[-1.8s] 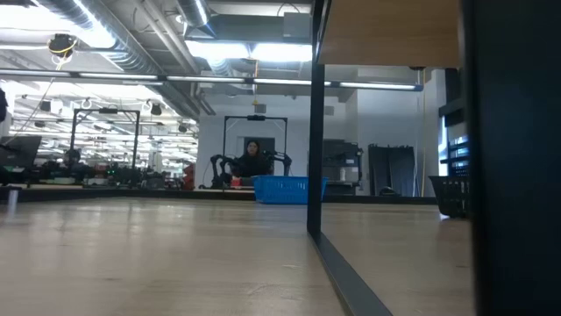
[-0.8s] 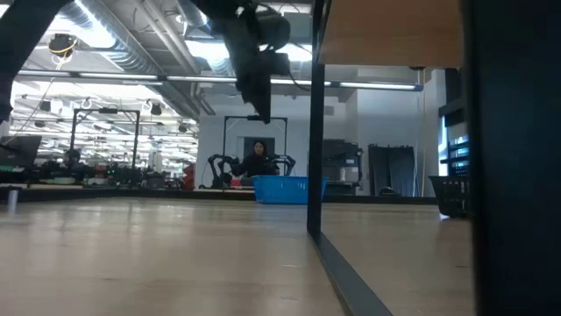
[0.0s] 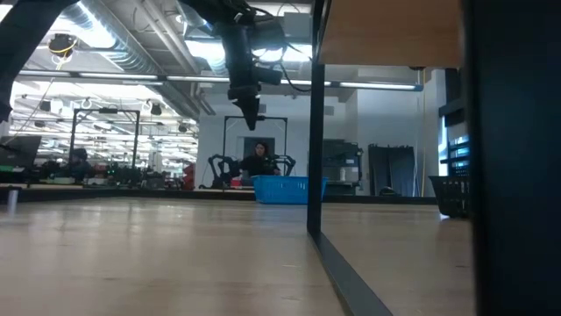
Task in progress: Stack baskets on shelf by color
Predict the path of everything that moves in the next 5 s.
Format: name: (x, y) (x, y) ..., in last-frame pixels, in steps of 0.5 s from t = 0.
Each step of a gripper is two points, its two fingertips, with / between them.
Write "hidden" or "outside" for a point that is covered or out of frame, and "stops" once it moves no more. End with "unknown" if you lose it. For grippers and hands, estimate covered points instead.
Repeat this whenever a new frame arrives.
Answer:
blue plastic basket: (290, 190) (290, 190) (290, 190) (290, 190) (290, 190) (290, 190) (287, 185) (289, 160) (308, 123) (326, 86) (337, 64)
robot's left gripper: (253, 126)/(253, 127) (254, 126)/(254, 127) (270, 120)/(269, 118) (268, 147)/(267, 147) (274, 162)/(274, 162) (270, 176)/(270, 177) (262, 188)/(262, 189) (267, 151)/(267, 151) (292, 86)/(292, 86) (305, 74)/(305, 74) (306, 73)/(306, 73)
robot's right gripper: outside outside outside outside outside outside outside outside outside (377, 13)/(379, 12) (359, 24)/(361, 22)

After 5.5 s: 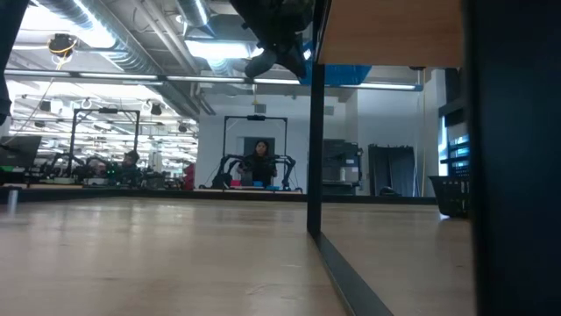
robot's left gripper: (305, 74)/(305, 74) (306, 73)/(306, 73) (305, 74)/(305, 75) (307, 71)/(305, 75) (309, 69)/(307, 74) (316, 62)/(314, 67) (319, 57)/(318, 60) (286, 11)/(288, 13) (242, 28)/(242, 31) outside outside
robot's right gripper: (357, 36)/(359, 35) (356, 57)/(358, 56) (353, 62)/(353, 62) (353, 62)/(353, 62) (354, 62)/(354, 62) (358, 64)/(358, 64) (362, 64)/(362, 64) (370, 39)/(370, 39) outside outside outside

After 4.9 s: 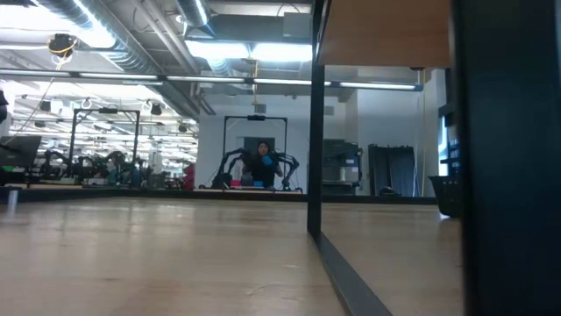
robot's left gripper: outside (234, 14)/(230, 12) stops

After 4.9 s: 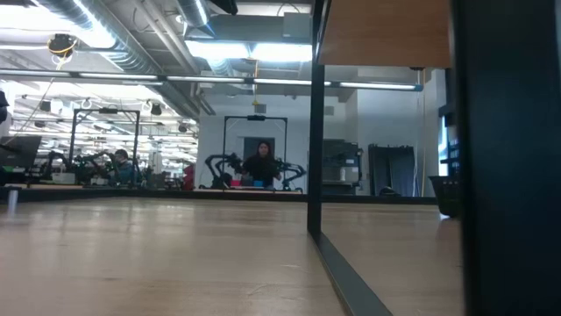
robot's left gripper: (237, 12)/(233, 11) (237, 12)/(233, 11) outside outside outside outside outside outside outside outside outside

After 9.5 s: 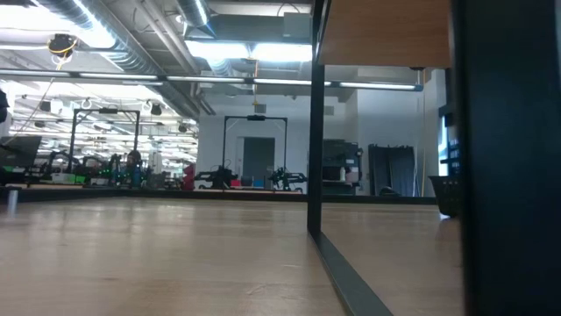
robot's right gripper: outside outside outside (360, 19)/(361, 28) (390, 11)/(389, 24) outside/(387, 7) (372, 13)/(372, 26) (381, 10)/(379, 26) outside/(392, 2) (389, 3)/(391, 11) (434, 33)/(438, 37)

